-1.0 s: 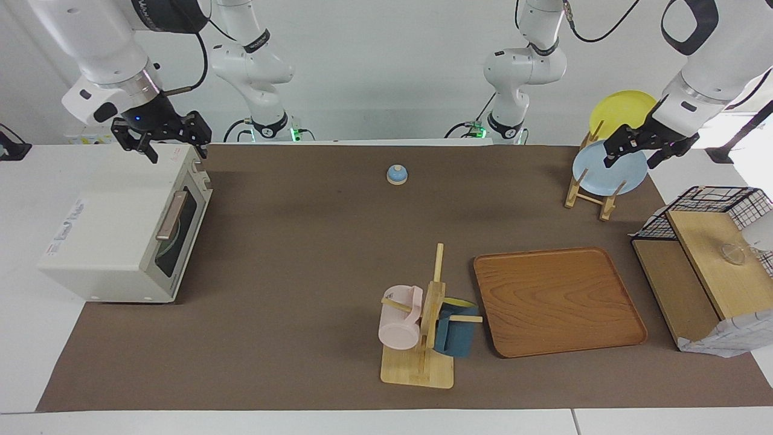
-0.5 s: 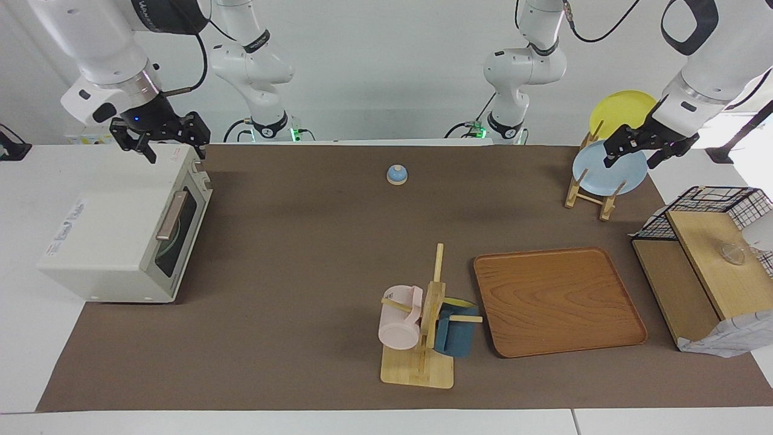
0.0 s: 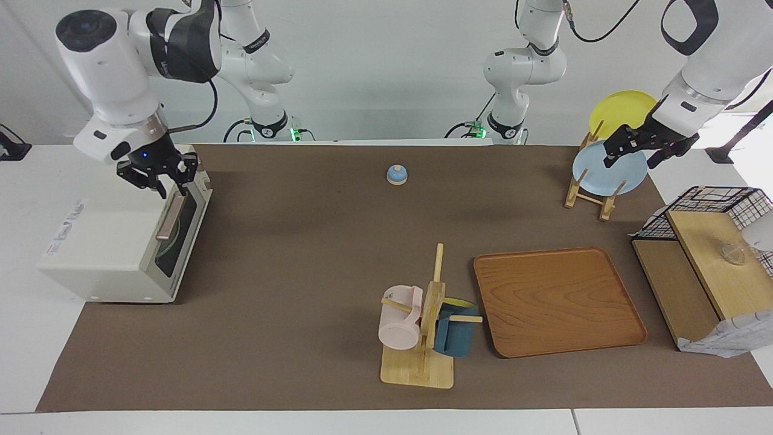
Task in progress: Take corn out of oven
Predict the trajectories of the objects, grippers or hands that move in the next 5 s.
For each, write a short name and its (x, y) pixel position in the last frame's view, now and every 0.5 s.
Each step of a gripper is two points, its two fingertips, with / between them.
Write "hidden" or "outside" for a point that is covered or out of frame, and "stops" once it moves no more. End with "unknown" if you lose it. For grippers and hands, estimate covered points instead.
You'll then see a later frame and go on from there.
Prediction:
oven door with glass window: (176, 231) (176, 231) (184, 234) (204, 243) (219, 250) stops
light green plate: hidden hidden hidden (176, 237) (176, 237) (177, 238) (178, 242) (182, 251) (281, 232) (388, 225) (396, 235)
yellow corn cob: hidden hidden hidden (178, 234) (178, 234) (178, 236) (180, 242) (184, 250) (275, 235) (382, 226) (395, 236)
left gripper: (163, 197)/(186, 193) (173, 220)/(185, 214) (186, 226)/(198, 218) (227, 246)/(237, 238) (243, 258)/(253, 252) (228, 244)/(238, 239) (210, 242)/(221, 237) (212, 242)/(220, 238) (315, 218)/(319, 222) (419, 216)/(423, 222) (413, 235)/(433, 237)

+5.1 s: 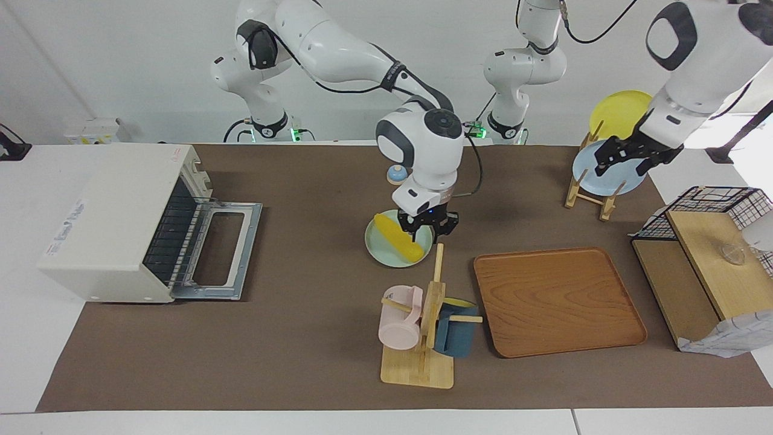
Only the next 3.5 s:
oven door with glass window: (219, 250) (219, 250) (219, 250) (213, 246) (195, 237) (176, 231) stops
light green plate: (399, 238) (399, 238) (399, 238) (409, 242) (464, 259) (525, 283) (535, 297) (535, 297)
yellow corn cob: (399, 238) (399, 238) (399, 238) (408, 243) (462, 261) (524, 284) (533, 298) (533, 298)
left gripper: (412, 239)/(436, 240) (300, 253)/(307, 253) (261, 263)/(268, 262) (239, 255)/(247, 252) (194, 223)/(215, 219) (144, 181)/(187, 176) (131, 161)/(185, 156) (138, 161)/(192, 156)
right gripper: (598, 174)/(640, 174) (442, 213)/(477, 208) (411, 225)/(435, 222) (429, 229)/(438, 232) (487, 242)/(491, 247) (551, 263)/(554, 269) (578, 269)/(582, 274) (616, 201)/(621, 207)

